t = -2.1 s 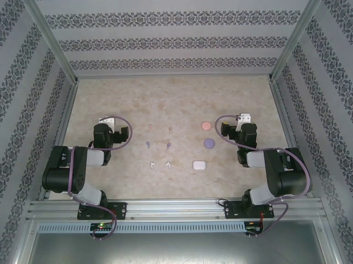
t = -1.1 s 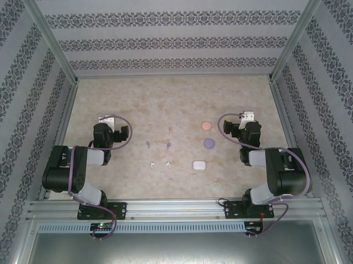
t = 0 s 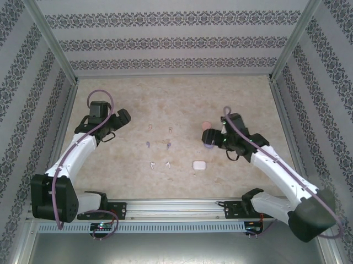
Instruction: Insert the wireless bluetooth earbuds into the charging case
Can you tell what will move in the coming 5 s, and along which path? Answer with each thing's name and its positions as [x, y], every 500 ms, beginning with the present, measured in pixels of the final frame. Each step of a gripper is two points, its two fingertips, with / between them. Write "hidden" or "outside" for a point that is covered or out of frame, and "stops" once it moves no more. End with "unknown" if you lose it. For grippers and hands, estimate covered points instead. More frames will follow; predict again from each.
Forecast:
white charging case: [199, 165] [199, 165] [199, 165] [199, 165] [193, 148] [181, 132] [168, 117] [163, 112] stops
robot's left gripper: [110, 126]/[126, 117] [120, 134]/[135, 124] [120, 134]/[135, 123] [119, 133]/[135, 122] [122, 132]/[136, 122] [136, 126]/[146, 120] [153, 121]/[161, 119] [159, 118]/[164, 116] [160, 116]/[164, 115] stops
robot's right gripper: [205, 137]/[220, 140] [195, 158]/[211, 158] [193, 163]/[208, 164] [193, 164]/[205, 165] [190, 156]/[201, 158] [170, 107]/[178, 115] [164, 107]/[169, 116] [162, 107]/[167, 117] stops

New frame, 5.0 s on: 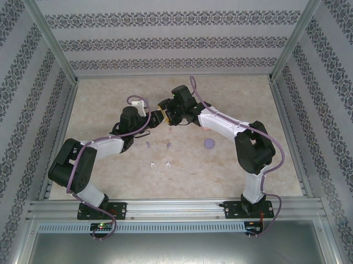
white charging case: [162, 113] [162, 113] [162, 113] [166, 110] [171, 109] [172, 111] [172, 110] [172, 107] [171, 104] stops
robot's left gripper: [161, 114]/[164, 113] [161, 116]/[164, 115] [162, 116]/[164, 116] [165, 112]/[167, 112] [170, 111]/[172, 111] [170, 113]/[172, 113] [170, 113]/[172, 113] [171, 109]/[172, 109] [171, 106]/[172, 107] stops
robot's right gripper: [160, 108]/[165, 118] [160, 108]/[165, 118] [160, 107]/[166, 118] [188, 96]/[196, 104] [178, 114]/[186, 115] [176, 111]/[183, 112] [184, 114]/[191, 116] [181, 106]/[183, 108] [177, 104]/[178, 107] stops

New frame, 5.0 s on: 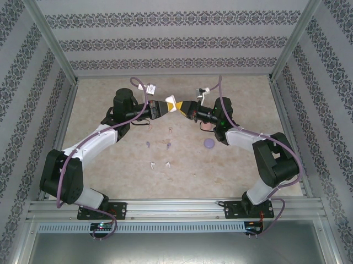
white charging case: [171, 103] [175, 101] [179, 107] [178, 116] stops
robot's left gripper: [171, 106]/[173, 106] [168, 106]/[175, 107] [161, 99]/[172, 104] [162, 106]/[171, 111] [167, 113]/[172, 116] [171, 117]/[175, 119] [174, 119]/[176, 121] stops
robot's right gripper: [176, 106]/[176, 106] [179, 105]/[179, 106] [185, 110]/[185, 110] [185, 116]/[186, 116] [182, 118]/[182, 118] stops

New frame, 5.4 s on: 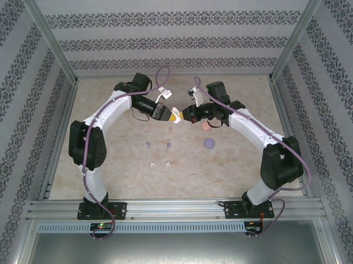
white charging case: [176, 116] [165, 114] [145, 110] [129, 108] [118, 100] [106, 96] [103, 96] [103, 96] [103, 96] [104, 96] [110, 97]
robot's left gripper: [174, 119]/[174, 120] [166, 120]/[168, 121] [143, 113]/[146, 114] [130, 111]/[133, 112] [119, 103]/[122, 103] [107, 99]/[111, 98] [105, 99]/[109, 98] [105, 99]/[108, 98] [104, 99]/[107, 98] [105, 99]/[108, 98] [110, 100]/[113, 99]
robot's right gripper: [181, 115]/[181, 115] [186, 111]/[194, 110] [184, 135]/[196, 134] [167, 154]/[178, 152] [151, 159]/[162, 159] [150, 160]/[160, 160] [150, 163]/[159, 163] [149, 162]/[157, 163] [150, 163]/[157, 164] [152, 163]/[157, 163] [155, 154]/[159, 154]

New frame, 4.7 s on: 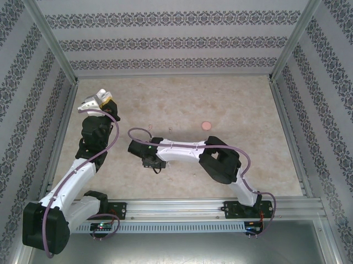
white charging case: [105, 96] [113, 98] [129, 101] [149, 104] [158, 95] stops
robot's left gripper: [106, 100]/[110, 99] [113, 101]/[116, 101] [130, 105]/[133, 106] [151, 108]/[153, 110] [159, 98]/[162, 100] [160, 96]/[163, 98] [160, 96]/[163, 98] [160, 95]/[163, 98] [160, 96]/[163, 98] stops
robot's right gripper: [153, 163]/[157, 163] [163, 143]/[168, 144] [183, 110]/[188, 110] [172, 93]/[176, 92] [167, 90]/[171, 88] [159, 89]/[162, 88] [156, 90]/[159, 88] [156, 90]/[159, 88] [156, 91]/[158, 89] [155, 93]/[158, 91] [156, 93]/[162, 90]

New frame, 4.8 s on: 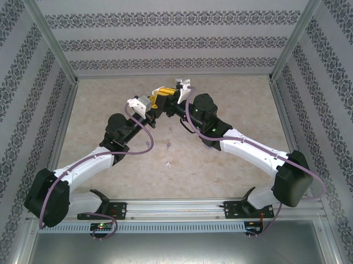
white charging case: [159, 94] [160, 95] [153, 91] [142, 95] [133, 96] [125, 94] [120, 94] [120, 95] [121, 95] [132, 98] [143, 100]
white earbud: hidden hidden [157, 91] [146, 95] [137, 95] [129, 93] [124, 92] [124, 93] [126, 94] [136, 98] [148, 100]
white earbud: [168, 164] [168, 164] [168, 164] [168, 164] [168, 164] hidden hidden hidden hidden hidden [178, 110]
robot's left gripper: [160, 98]/[163, 100] [162, 99]/[165, 101] [155, 95]/[158, 97] [143, 99]/[147, 101] [135, 99]/[138, 101] [123, 97]/[127, 98] [122, 97]/[125, 98] [121, 98]/[125, 99] [123, 98]/[127, 100] [133, 102]/[136, 104] [148, 104]/[151, 107]
robot's right gripper: [155, 93]/[161, 91] [155, 93]/[165, 89] [175, 97]/[186, 95] [185, 139]/[197, 140] [170, 160]/[182, 156] [165, 163]/[175, 158] [164, 166]/[173, 161] [165, 165]/[171, 162] [167, 164]/[171, 162] [171, 131]/[177, 129] [176, 91]/[183, 88]

